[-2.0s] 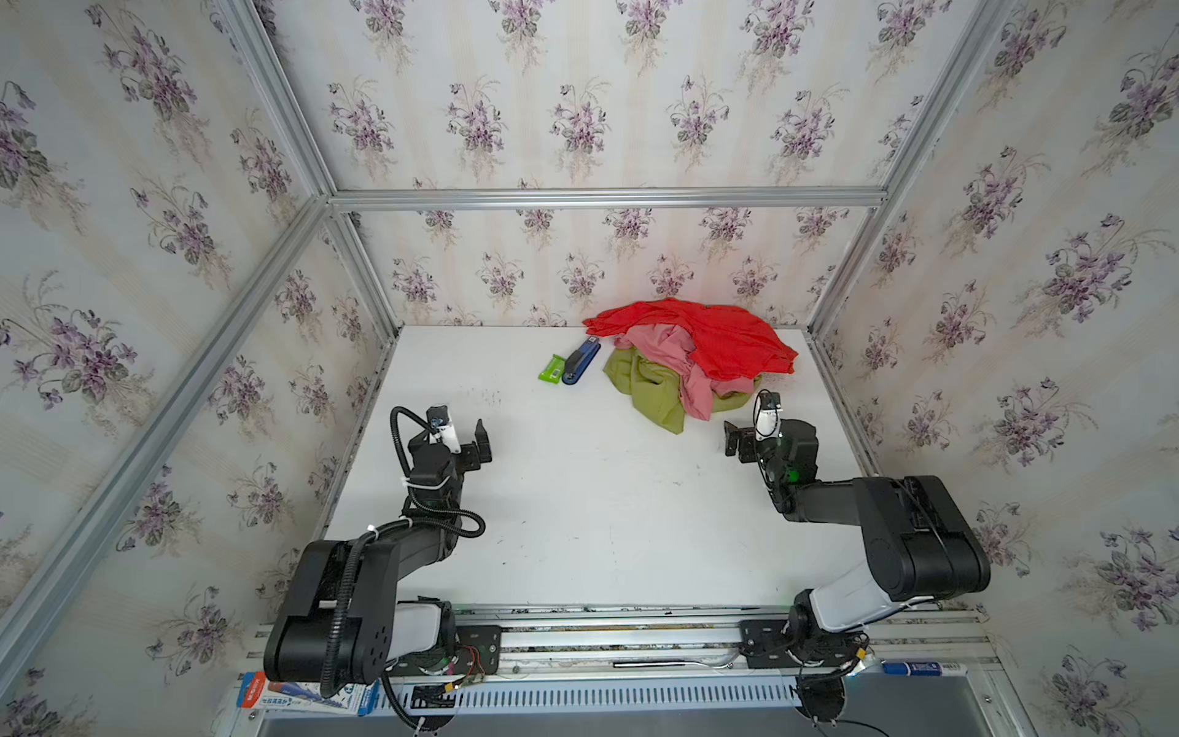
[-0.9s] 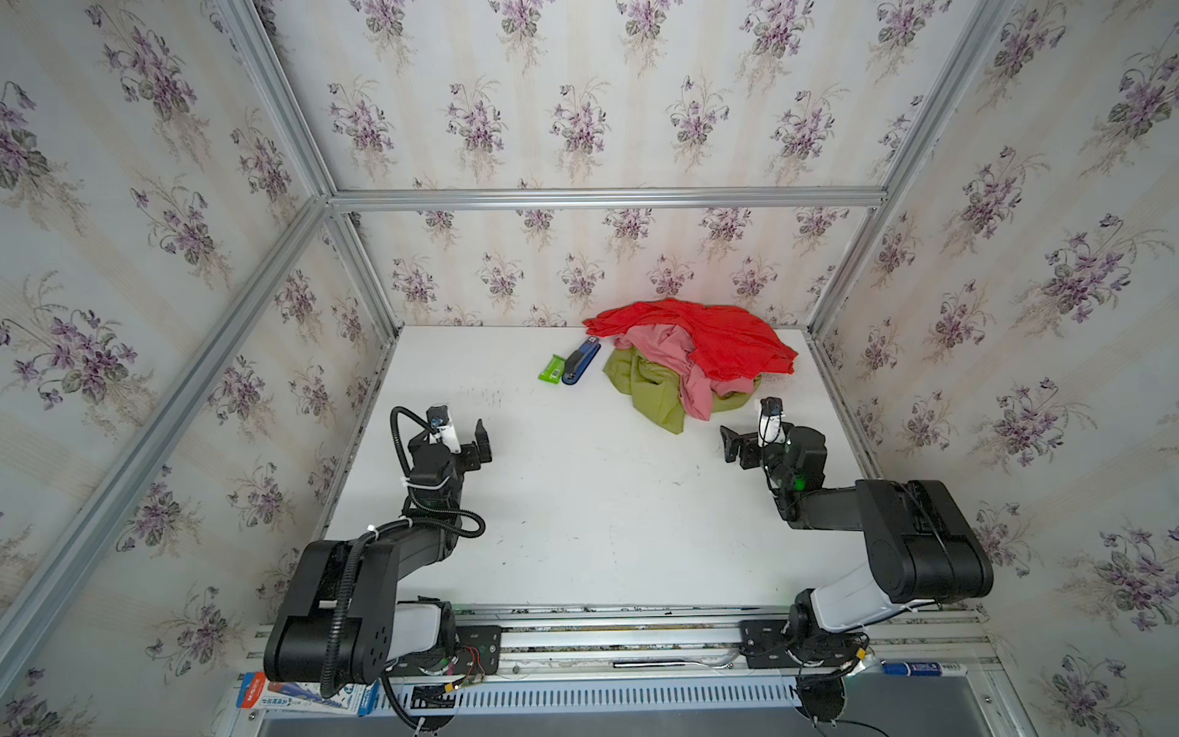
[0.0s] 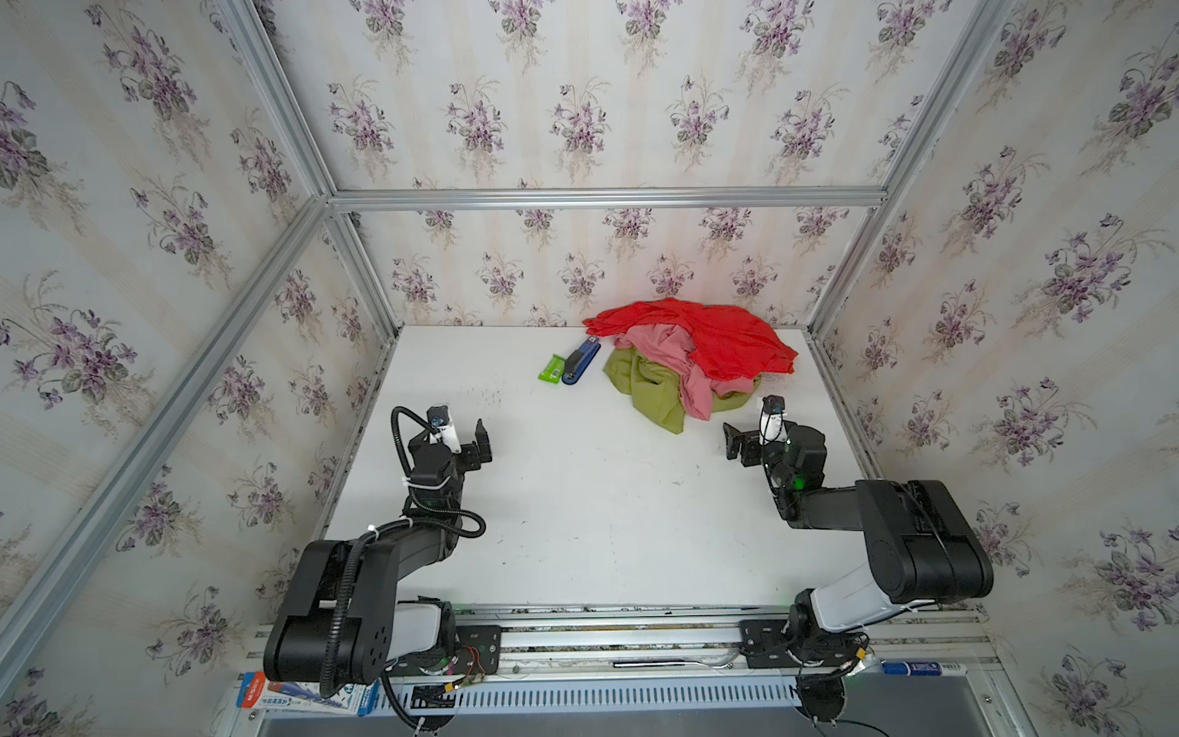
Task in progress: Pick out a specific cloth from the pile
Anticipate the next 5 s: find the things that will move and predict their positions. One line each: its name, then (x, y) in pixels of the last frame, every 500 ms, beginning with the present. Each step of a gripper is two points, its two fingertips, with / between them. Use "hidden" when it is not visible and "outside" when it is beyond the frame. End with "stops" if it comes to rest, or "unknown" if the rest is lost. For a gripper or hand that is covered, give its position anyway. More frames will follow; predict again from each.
robot's left gripper: (436, 429)/(482, 424) (436, 429)/(481, 424) (430, 427)/(478, 420) (411, 406)/(462, 393) (453, 410)/(496, 393) (531, 420)/(571, 409) (575, 407)/(611, 399) (589, 396)/(624, 386) stops
robot's right gripper: (722, 426)/(763, 419) (722, 425)/(763, 419) (726, 411)/(768, 404) (743, 379)/(781, 386) (710, 399)/(734, 419) (714, 412)/(742, 426) (710, 391)/(735, 407) (698, 383)/(716, 400) (696, 384)/(708, 395) (697, 382)/(700, 386) (699, 370)/(700, 372)

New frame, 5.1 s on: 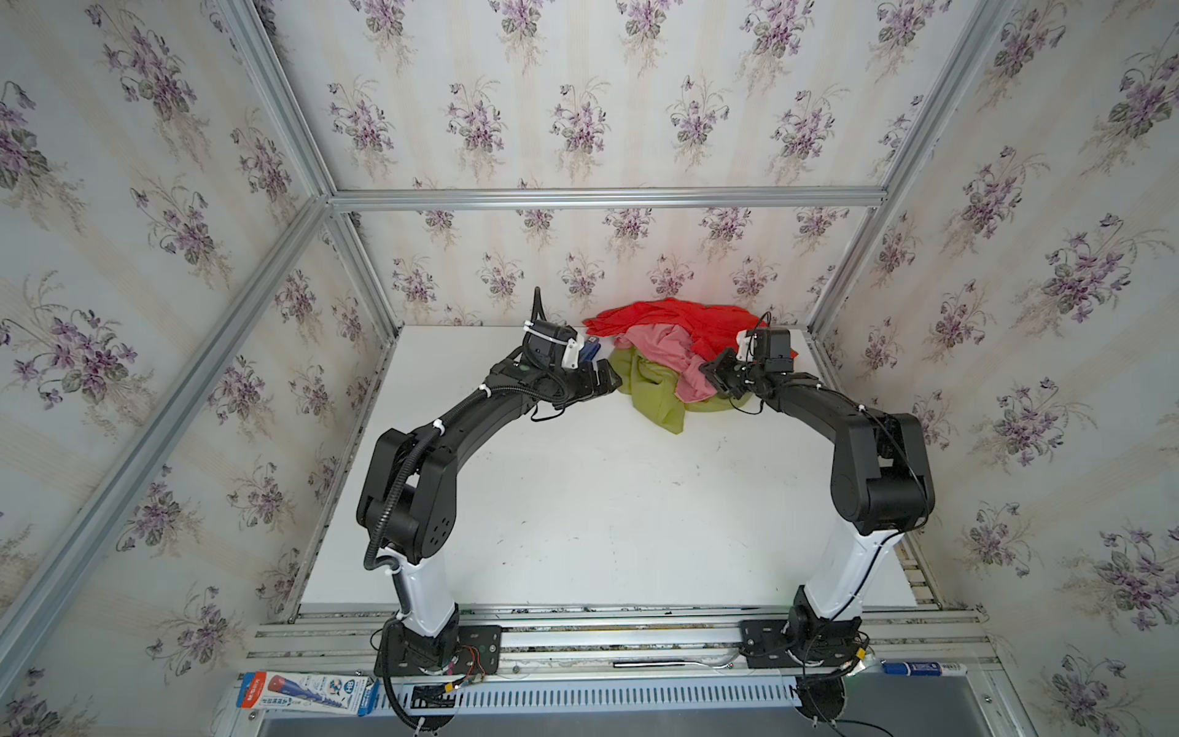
pink cloth: (680, 359) (683, 357) (687, 355) (689, 351) (690, 345) (692, 339) (695, 334) (697, 335) stops
robot's left gripper: (587, 395)/(621, 383) (583, 397)/(617, 385) (580, 399)/(615, 387) (580, 398)/(615, 386) (581, 394)/(617, 384) (601, 376)/(640, 378) (613, 354)/(649, 374) (645, 326)/(674, 354) (663, 318)/(680, 336) (670, 326)/(674, 330) (673, 313)/(673, 314)
robot's right gripper: (700, 367)/(701, 368) (701, 355)/(702, 355) (704, 339)/(705, 340) (707, 323)/(707, 324) (708, 315)/(709, 316) (709, 302)/(710, 303) (711, 297)/(711, 298) (711, 302)/(711, 303) (713, 299)/(714, 300) stops

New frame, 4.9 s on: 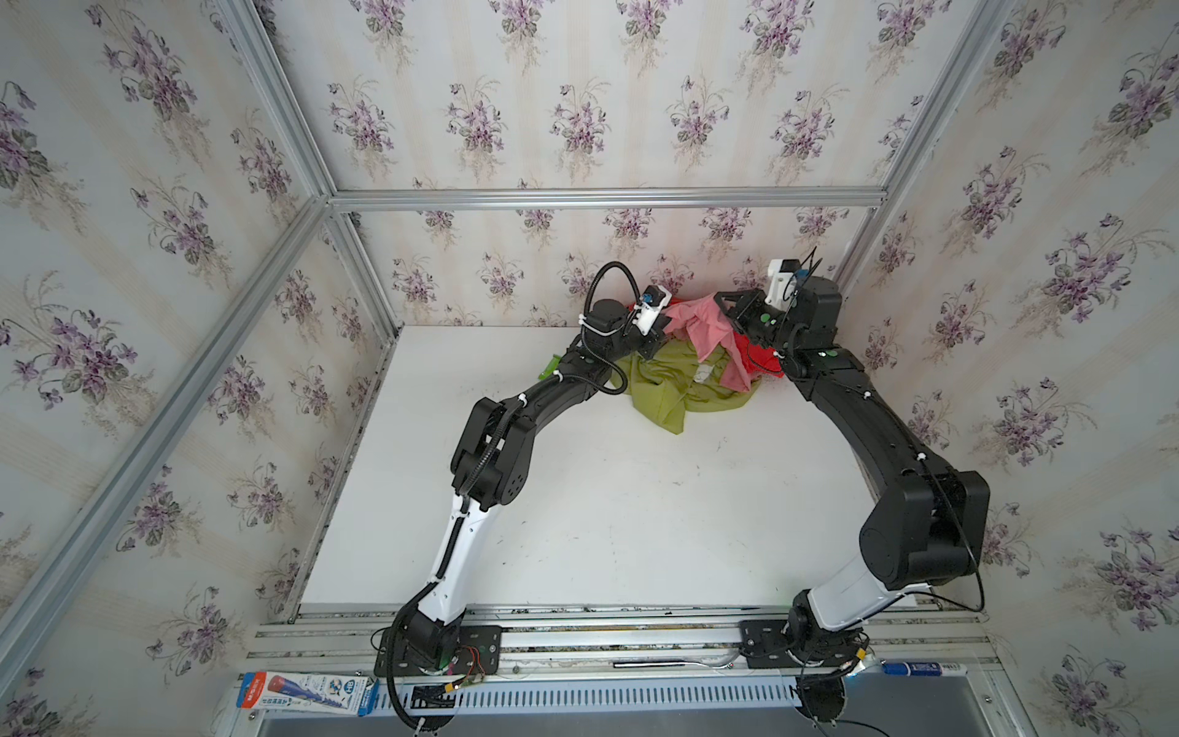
pink cloth: (704, 332) (704, 322) (702, 313) (702, 304) (705, 299) (710, 297) (711, 299) (713, 305) (724, 309) (714, 308) (691, 325)
red cloth: (707, 335) (707, 335) (702, 333) (695, 333) (687, 332) (679, 336) (674, 341) (668, 348) (667, 356) (664, 365) (659, 376)
robot's left gripper: (672, 318)/(672, 319) (673, 296)/(674, 297) (676, 271)/(677, 271) (683, 247)/(683, 247) (690, 235)/(690, 235) (701, 228)/(702, 229) (703, 219)/(704, 220) (701, 216)/(702, 217) (712, 214)/(712, 215) (705, 180)/(705, 181) (672, 219)/(673, 219)
robot's right gripper: (715, 295)/(715, 296) (721, 281)/(722, 282) (734, 258)/(734, 259) (745, 243)/(746, 243) (757, 233)/(758, 234) (771, 224)/(772, 225) (778, 216)/(779, 217) (775, 219)/(777, 219) (792, 210)/(794, 210) (793, 195)/(794, 195) (749, 244)/(750, 245)

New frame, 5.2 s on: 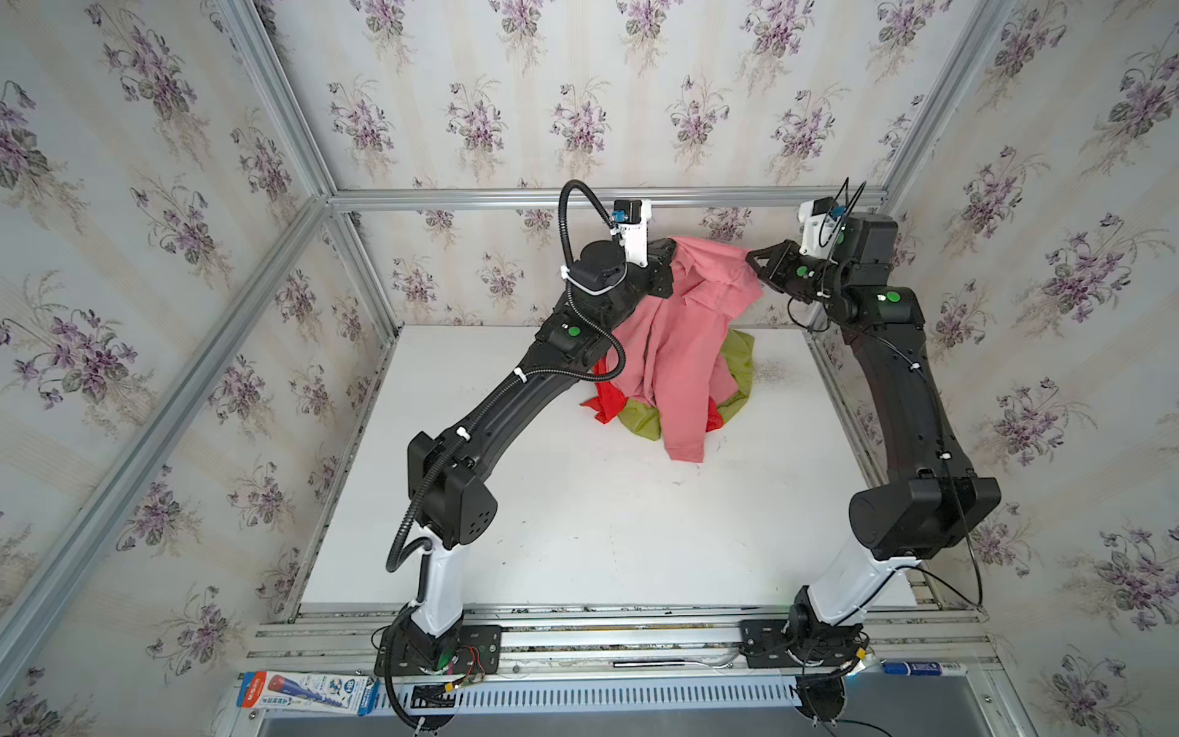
pink cloth: (682, 333) (697, 335) (711, 316) (706, 303) (706, 294) (701, 284) (694, 285) (687, 297) (685, 356) (657, 404) (616, 439)
robot's left gripper: (673, 240)/(673, 240) (684, 244)/(685, 244) (690, 210)/(690, 210) (680, 184)/(680, 185) (679, 163)/(680, 163) (673, 148)/(674, 148) (670, 138)/(670, 138) (663, 155)/(664, 155) (653, 235)/(653, 236) (620, 300)/(620, 301) (577, 336)/(578, 336)
robot's right gripper: (750, 255)/(751, 256) (773, 250)/(775, 251) (794, 209)/(795, 210) (803, 191)/(804, 192) (820, 172)/(821, 172) (827, 161)/(828, 161) (828, 154)/(830, 155) (826, 189)/(827, 190) (830, 257)/(831, 257) (777, 316)/(778, 316) (709, 359)/(710, 359)

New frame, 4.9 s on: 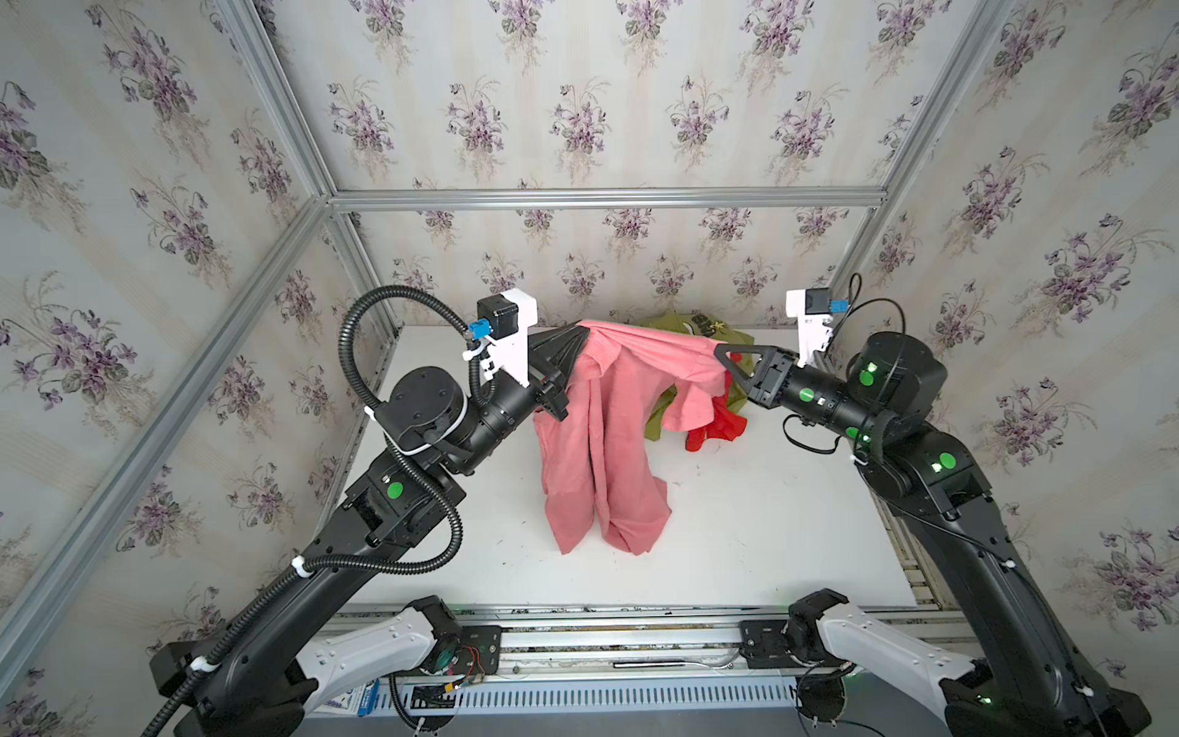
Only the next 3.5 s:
pink cloth: (617, 429) (610, 475) (602, 498) (608, 512) (616, 521) stops
robot's left gripper: (584, 322)/(585, 322) (572, 406)/(573, 406) (565, 441)/(565, 441) (564, 482)/(564, 482) (527, 497)/(567, 499) (462, 449)/(511, 445) (442, 436)/(487, 435) (441, 425)/(486, 424)
robot's right gripper: (719, 348)/(720, 348) (703, 420)/(704, 420) (679, 456)/(680, 457) (674, 502)/(675, 502) (679, 520)/(707, 520) (701, 481)/(745, 464) (732, 432)/(777, 430) (735, 418)/(780, 418)

